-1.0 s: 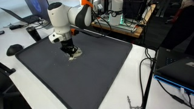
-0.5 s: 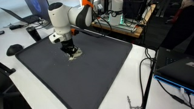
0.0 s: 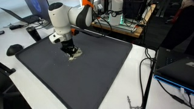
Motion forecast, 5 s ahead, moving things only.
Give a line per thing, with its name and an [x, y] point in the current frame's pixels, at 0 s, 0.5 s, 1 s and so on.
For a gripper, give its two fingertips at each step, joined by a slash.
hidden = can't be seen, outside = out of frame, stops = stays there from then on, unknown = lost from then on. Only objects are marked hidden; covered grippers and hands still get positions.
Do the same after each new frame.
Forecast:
gripper: [72, 56]/[72, 56] [68, 55]/[74, 55] [66, 50]/[77, 52] [67, 47]/[79, 51] [70, 48]/[81, 54] [67, 51]/[78, 56] [60, 50]/[72, 53] [58, 49]/[69, 50] [55, 49]/[64, 48] [49, 49]/[57, 48] [49, 46]/[56, 45]

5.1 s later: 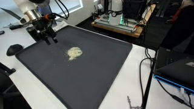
gripper: [50, 44]/[57, 43] [57, 40]/[64, 38] [66, 36]/[71, 34] [72, 31]/[77, 31] [75, 31]/[81, 33] [79, 34]/[86, 37] [81, 37]/[90, 41] [82, 36]/[90, 42] [80, 35]/[88, 41] [83, 32]/[91, 39] [76, 25]/[86, 33]

